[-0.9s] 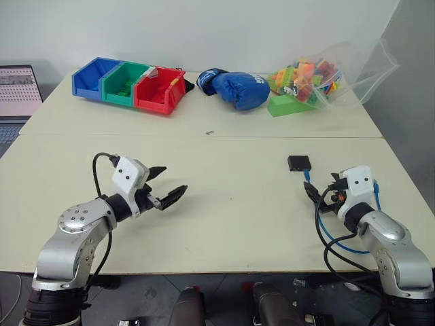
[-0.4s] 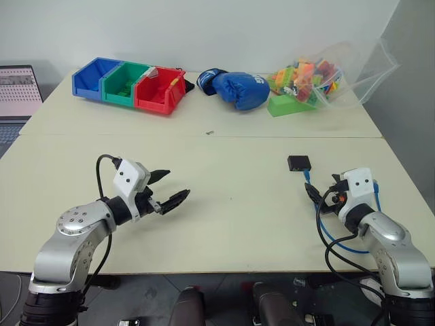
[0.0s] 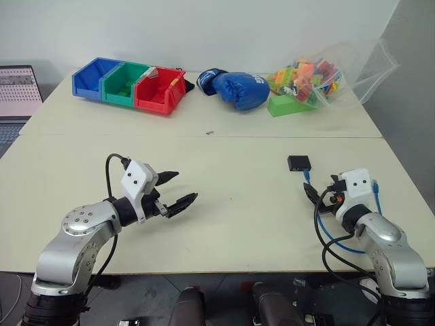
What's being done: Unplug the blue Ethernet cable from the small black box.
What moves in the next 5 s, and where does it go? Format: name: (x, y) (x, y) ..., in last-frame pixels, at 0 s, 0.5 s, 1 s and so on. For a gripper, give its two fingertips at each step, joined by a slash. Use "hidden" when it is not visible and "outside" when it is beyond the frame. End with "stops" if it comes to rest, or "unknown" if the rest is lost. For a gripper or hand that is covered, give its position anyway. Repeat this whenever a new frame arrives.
small black box: (299, 163) (299, 163) (299, 163) (299, 163) (294, 165) (237, 187) (217, 193) (214, 193) (210, 199) (210, 203) (210, 205)
blue Ethernet cable: (349, 220) (349, 220) (349, 220) (349, 220) (351, 220) (324, 210) (312, 206) (310, 206) (307, 209) stops
left gripper: (179, 173)/(198, 194) (183, 172)/(200, 193) (191, 171)/(208, 194) (207, 168)/(222, 194) (207, 171)/(221, 195) (215, 182)/(223, 201) (216, 185)/(221, 199) (215, 189)/(218, 196) (213, 195)/(214, 201) (212, 198)/(213, 205) (212, 201)/(213, 208)
right gripper: (303, 183)/(330, 175) (300, 183)/(327, 175) (302, 178)/(325, 173) (305, 178)/(315, 176) (304, 176)/(309, 175) (253, 185)/(255, 181) (235, 186)/(234, 181) (233, 188)/(232, 182) (233, 209)/(233, 186) (223, 205)/(227, 186) (222, 205)/(227, 189)

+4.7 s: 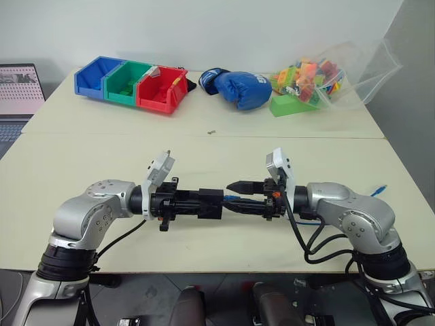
small black box: (211, 204) (210, 206) (209, 206) (209, 208) (209, 210) (210, 210) (211, 210) (209, 211) (201, 211) (190, 186) (182, 154)
blue Ethernet cable: (307, 211) (306, 212) (305, 213) (305, 213) (305, 214) (305, 214) (306, 214) (308, 214) (316, 211) (330, 202) (338, 198)
left gripper: (213, 200)/(214, 206) (212, 202)/(213, 209) (211, 202)/(211, 210) (210, 204)/(211, 212) (210, 206)/(211, 213) (211, 206)/(212, 213) (212, 206)/(213, 214) (211, 207)/(211, 215) (201, 207)/(203, 214) (191, 181)/(194, 187) (183, 150)/(187, 155)
right gripper: (222, 204)/(226, 187) (223, 206)/(227, 191) (224, 206)/(227, 196) (227, 208)/(229, 197) (230, 210)/(232, 198) (225, 210)/(228, 200) (222, 210)/(225, 200) (226, 208)/(228, 204) (242, 198)/(244, 194) (256, 166)/(263, 160) (251, 155)/(265, 141)

